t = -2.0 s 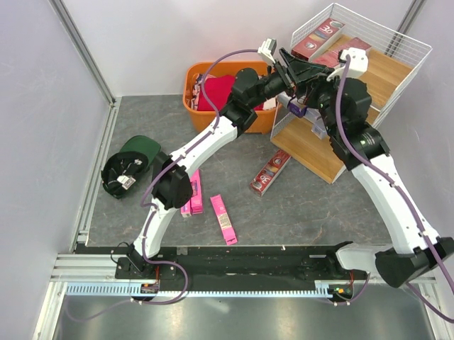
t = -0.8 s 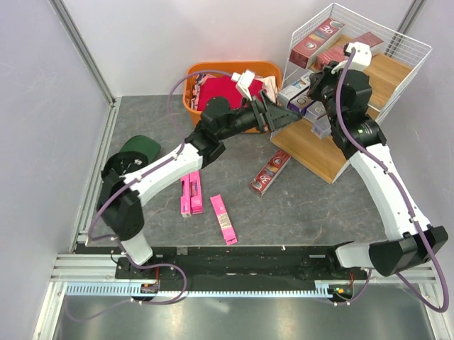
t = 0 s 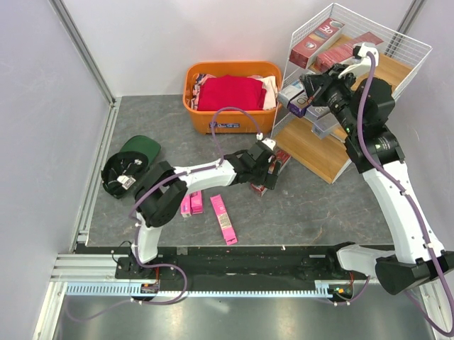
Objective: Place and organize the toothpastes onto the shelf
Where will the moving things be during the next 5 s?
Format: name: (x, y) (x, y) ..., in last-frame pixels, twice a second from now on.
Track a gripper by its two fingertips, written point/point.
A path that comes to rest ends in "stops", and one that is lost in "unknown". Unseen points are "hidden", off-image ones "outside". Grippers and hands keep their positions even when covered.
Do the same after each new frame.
red 3D toothpaste box: (270, 172) (272, 171) (258, 158) (240, 115) (240, 112) (244, 117) (269, 114) (285, 109) (285, 107) (291, 103) (318, 77)
robot's left gripper: (253, 176)/(273, 183) (256, 180)/(268, 185) (241, 172)/(254, 177) (225, 139)/(241, 142) (227, 137)/(242, 142) (223, 134)/(248, 143) (222, 118)/(236, 123) (254, 130)/(251, 139) (270, 137)/(267, 142) (273, 133)/(270, 137) (295, 106)/(292, 107)
robot's right gripper: (304, 76)/(304, 76) (302, 79)/(302, 79) (296, 83)/(300, 83) (261, 93)/(276, 92) (237, 105)/(249, 104) (242, 107)/(248, 107) (277, 99)/(284, 99) (292, 94)/(299, 93) (293, 91)/(300, 91) (294, 88)/(313, 89) (342, 80)/(367, 88)

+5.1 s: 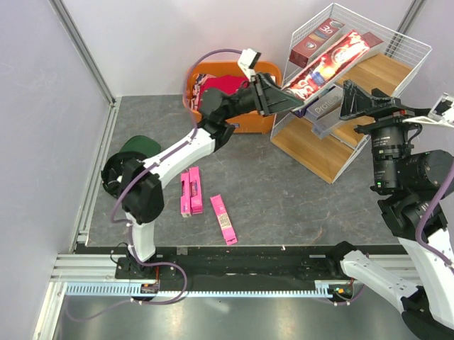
red 3D toothpaste box: (327, 67) (368, 70) (366, 69) (363, 69) (367, 66) (370, 64) stops
robot's left gripper: (305, 101)/(304, 102) (347, 102)/(348, 99) (349, 94)/(352, 88) (349, 95)/(352, 83) (340, 99)/(344, 88) (318, 122)/(325, 117) (249, 138)/(270, 137) (195, 174)/(218, 170) (173, 187)/(190, 181) (179, 190)/(190, 186) (178, 192)/(194, 186)
robot's right gripper: (348, 79)/(374, 87) (354, 87)/(359, 89) (345, 95)/(345, 95) (343, 93)/(343, 93) (346, 88)/(346, 88) (341, 84)/(341, 84) (319, 86)/(319, 86) (277, 101)/(277, 101) (256, 122)/(256, 122) stops

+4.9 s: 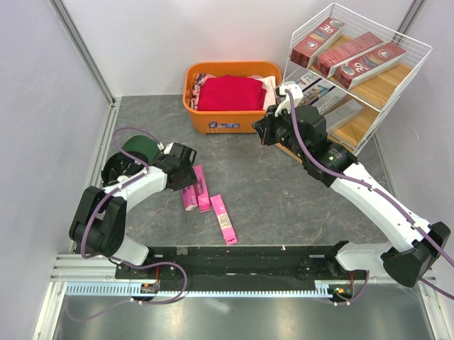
pink toothpaste box: (188, 189) (188, 184) (191, 179) (209, 171) (228, 163) (243, 153) (253, 145) (256, 146) (259, 155) (275, 159) (298, 145)
robot's left gripper: (181, 187)/(193, 182) (181, 192)/(188, 190) (191, 176)/(198, 174) (222, 165)/(227, 166) (231, 165)/(236, 167) (229, 158)/(238, 162) (237, 159)/(243, 163) (245, 162)/(248, 165) (242, 174)/(246, 175) (260, 173)/(264, 173) (284, 160)/(288, 158)
robot's right gripper: (254, 124)/(254, 124) (254, 125)/(254, 125) (235, 138)/(248, 134) (222, 148)/(239, 141) (223, 144)/(230, 141) (236, 138)/(245, 136) (256, 121)/(266, 121) (257, 115)/(276, 117) (275, 106)/(298, 109) (285, 105)/(308, 108) (292, 105)/(316, 108)

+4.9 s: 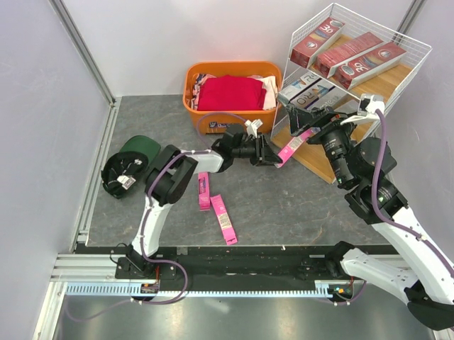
pink toothpaste box: (294, 147) (308, 138) (309, 145) (310, 146) (312, 144) (315, 139) (316, 138) (316, 138) hidden hidden hidden
pink toothpaste box: (204, 187) (204, 187) (204, 187) (204, 187) (204, 187) (204, 187) (204, 187) (204, 187) (204, 187) (205, 186) (218, 175)
robot's left gripper: (278, 164)/(282, 162) (295, 153)/(299, 150) (289, 157)/(299, 151) (281, 158)/(294, 153) (296, 166)/(306, 161) (301, 152)/(311, 146) (277, 170)/(292, 167) (223, 174)/(244, 171) (196, 188)/(216, 184) (200, 189)/(208, 187) (215, 173)/(223, 173)
robot's right gripper: (290, 105)/(314, 108) (295, 106)/(319, 109) (296, 108)/(321, 111) (295, 108)/(320, 111) (295, 109)/(320, 112) (295, 109)/(320, 112) (293, 111)/(318, 113) (268, 125)/(291, 124) (256, 135)/(278, 133) (252, 137)/(274, 135) (243, 143)/(264, 141)

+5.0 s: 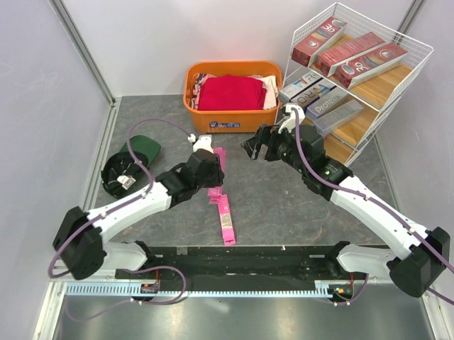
pink toothpaste box: (217, 175) (231, 176) (238, 168) (241, 145) (283, 174) (306, 215) (306, 214) (306, 210) (291, 203) (253, 151) (250, 148)
robot's left gripper: (214, 175)/(223, 175) (230, 173)/(238, 175) (236, 166)/(245, 167) (224, 152)/(240, 152) (225, 143)/(235, 144) (254, 157)/(263, 160) (285, 198)/(295, 216) (298, 206)/(302, 218) (284, 204)/(288, 210) (247, 156)/(251, 159) (247, 156)/(247, 159)
robot's right gripper: (244, 143)/(264, 141) (235, 146)/(254, 144) (233, 149)/(243, 149) (249, 140)/(257, 140) (278, 130)/(286, 131) (276, 133)/(292, 134) (313, 127)/(332, 131) (318, 126)/(338, 131) (308, 126)/(330, 130) (269, 134)/(291, 133) (247, 143)/(264, 138)

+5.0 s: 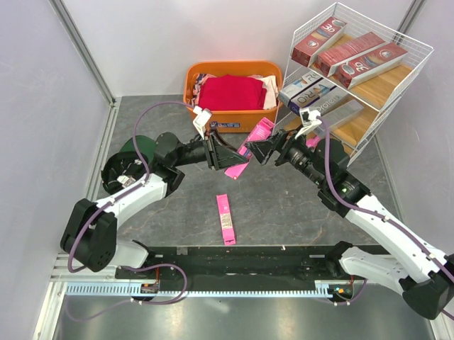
pink toothpaste box: (250, 148) (250, 149) (264, 144) (281, 137) (285, 137) (272, 148) (279, 145) (295, 142) (306, 139) (305, 134) (296, 133)
robot's left gripper: (247, 156)/(247, 159) (248, 158)/(247, 161) (242, 150)/(242, 158) (255, 156)/(255, 161) (264, 152)/(263, 154) (253, 162)/(253, 162) (261, 165)/(262, 163) (278, 147)/(280, 145) (292, 149)/(294, 146) (293, 147)/(296, 143) (283, 154)/(290, 144)
robot's right gripper: (248, 143)/(265, 138) (245, 145)/(250, 142) (261, 137)/(266, 136) (280, 131)/(285, 131) (279, 130)/(289, 131) (290, 130)/(308, 134) (302, 127)/(321, 131) (305, 128)/(325, 131) (307, 131)/(327, 134) stops

